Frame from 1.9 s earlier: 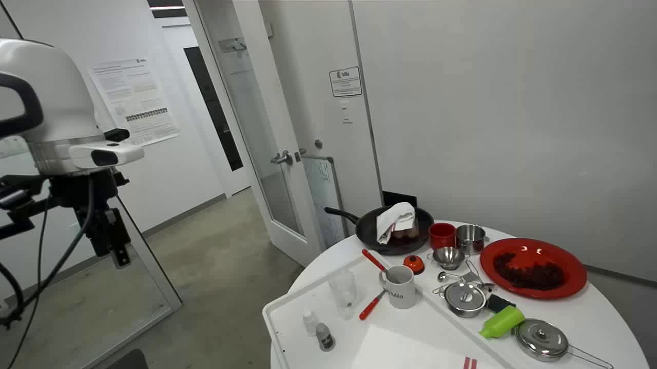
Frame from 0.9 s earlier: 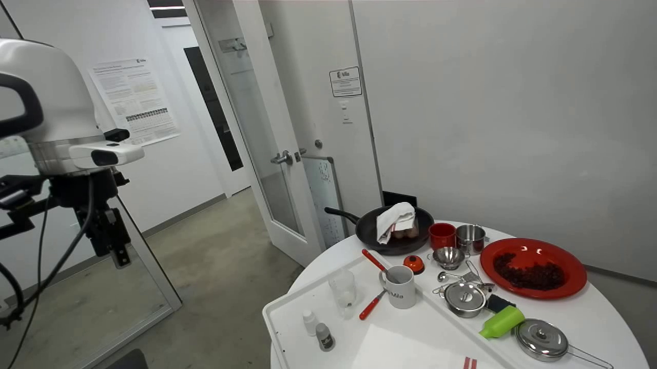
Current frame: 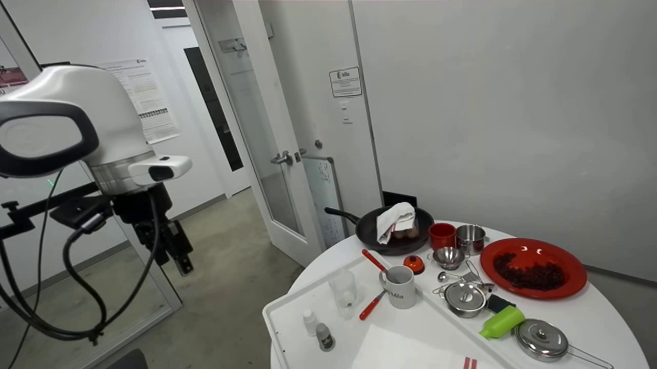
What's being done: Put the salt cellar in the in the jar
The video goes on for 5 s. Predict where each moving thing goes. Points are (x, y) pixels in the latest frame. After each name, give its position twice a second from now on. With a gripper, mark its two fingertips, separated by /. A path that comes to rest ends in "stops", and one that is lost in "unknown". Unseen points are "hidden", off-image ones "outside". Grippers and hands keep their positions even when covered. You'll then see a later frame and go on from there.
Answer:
gripper: (191, 273)/(168, 264) (228, 288)/(203, 277) (253, 284)/(228, 274) (254, 289)/(230, 279) (274, 299)/(254, 287) (289, 322)/(271, 306) (297, 327)/(276, 310) (306, 339)/(287, 321) (318, 339)/(303, 322) stops

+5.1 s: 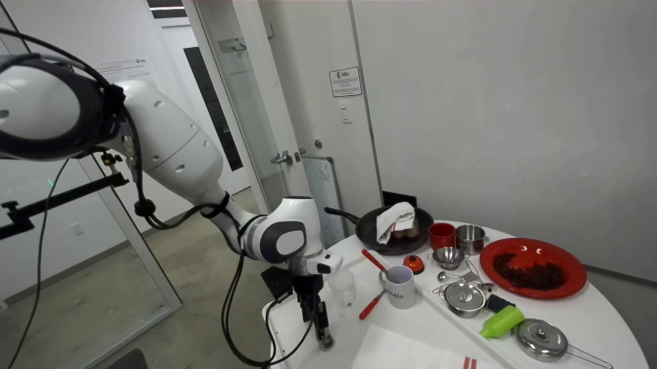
grey-capped glass salt cellar: (324, 337) (324, 337) (325, 337) (327, 335) (325, 327) (321, 312) (323, 290) (336, 275) (342, 271) (340, 270) (343, 282)
gripper: (322, 340)/(309, 322) (327, 346)/(315, 330) (330, 340)/(324, 331) (332, 338)/(326, 331) (332, 327)/(326, 320) (326, 315)/(318, 311) (328, 288)/(319, 287) (343, 270)/(334, 269) (351, 271)/(342, 270) (344, 268)/(336, 267) (346, 278)/(338, 278)

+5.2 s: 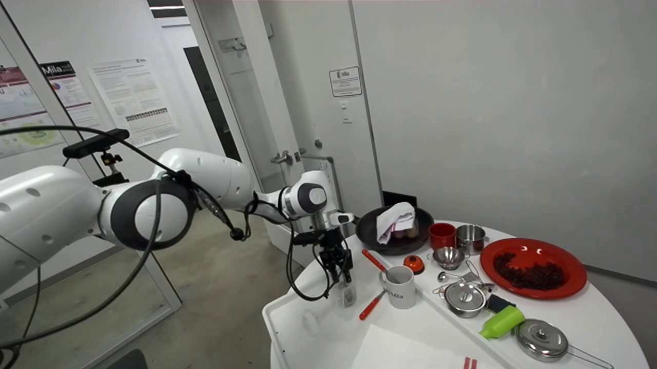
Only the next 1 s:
gripper: (350, 285)/(338, 284) (356, 287)/(339, 285) (356, 268)/(339, 265)

